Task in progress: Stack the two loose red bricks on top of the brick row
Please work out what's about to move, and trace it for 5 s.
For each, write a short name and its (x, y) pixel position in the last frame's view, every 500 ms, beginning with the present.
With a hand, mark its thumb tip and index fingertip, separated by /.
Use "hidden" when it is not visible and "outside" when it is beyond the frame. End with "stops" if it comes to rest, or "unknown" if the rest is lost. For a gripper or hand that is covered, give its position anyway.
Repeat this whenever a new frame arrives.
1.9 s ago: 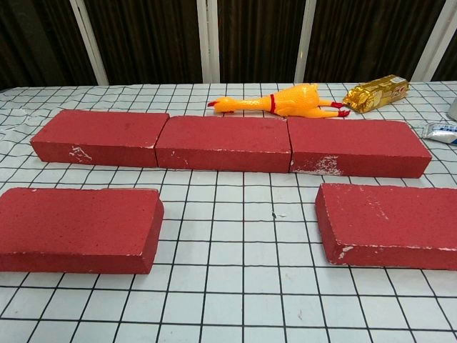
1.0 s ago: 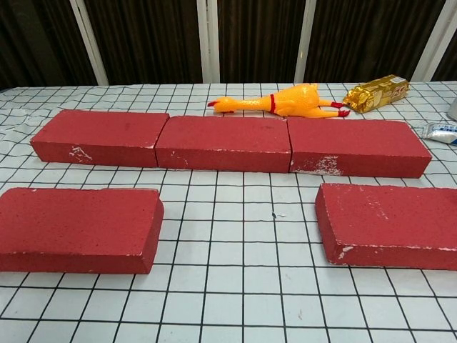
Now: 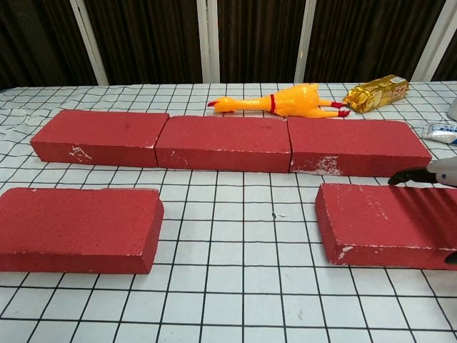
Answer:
red brick with chipped edges: (410, 226) (410, 226) (410, 224) (410, 208) (397, 160) (347, 120) (293, 113) (278, 118) (274, 118) (277, 118) (281, 120)
right robot hand: (446, 260)/(388, 183) (432, 254)/(376, 179) (427, 252)/(379, 183) (424, 235)/(381, 169) (408, 183)/(370, 123) (351, 136)/(325, 89) (291, 125)/(275, 87) (276, 129)/(263, 91) (271, 129)/(259, 92) (275, 129)/(263, 92) (279, 132)/(267, 94)

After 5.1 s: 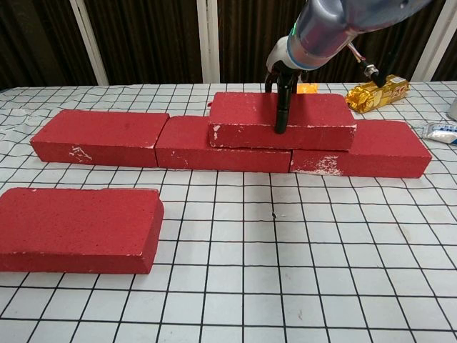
right robot hand: (279, 132)/(268, 95) (283, 134)/(270, 97) (281, 134)/(268, 97) (280, 133)/(269, 95) (285, 117)/(272, 78) (351, 89)/(332, 49) outside outside outside outside outside
left robot hand: outside outside outside outside outside outside outside outside (0, 236)/(44, 161) (11, 248)/(64, 171) (34, 258)/(92, 179)

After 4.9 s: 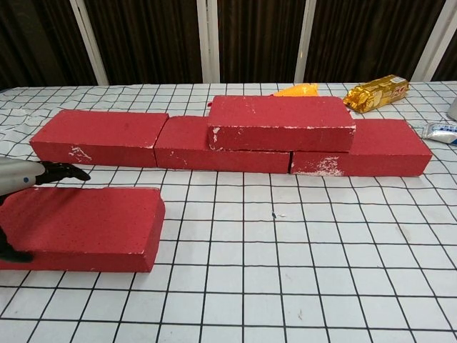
red brick: (71, 228) (75, 224) (75, 210) (80, 143) (99, 95) (108, 80) (116, 91) (117, 99) (122, 105) (130, 110) (135, 109)
left robot hand: (32, 258)/(90, 179) (43, 256)/(98, 179) (46, 240)/(94, 170) (47, 167)/(96, 105) (72, 113)/(111, 49) (84, 95)/(120, 39) (92, 104)/(126, 51) (95, 112)/(129, 62) (101, 118)/(135, 70) (109, 122)/(144, 78) (115, 122)/(149, 81)

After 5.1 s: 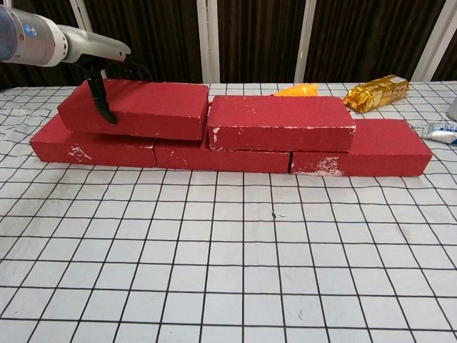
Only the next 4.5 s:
red brick: (136, 109) (137, 114) (140, 116) (142, 117) (143, 118) stops
left robot hand: (116, 122)/(150, 81) (117, 126)/(152, 85) (120, 128)/(155, 88) (122, 130)/(156, 90) (122, 131)/(158, 91) (124, 132)/(158, 93) (126, 132)/(160, 92) (127, 132)/(161, 90) (127, 124)/(162, 78) (124, 112)/(159, 62)

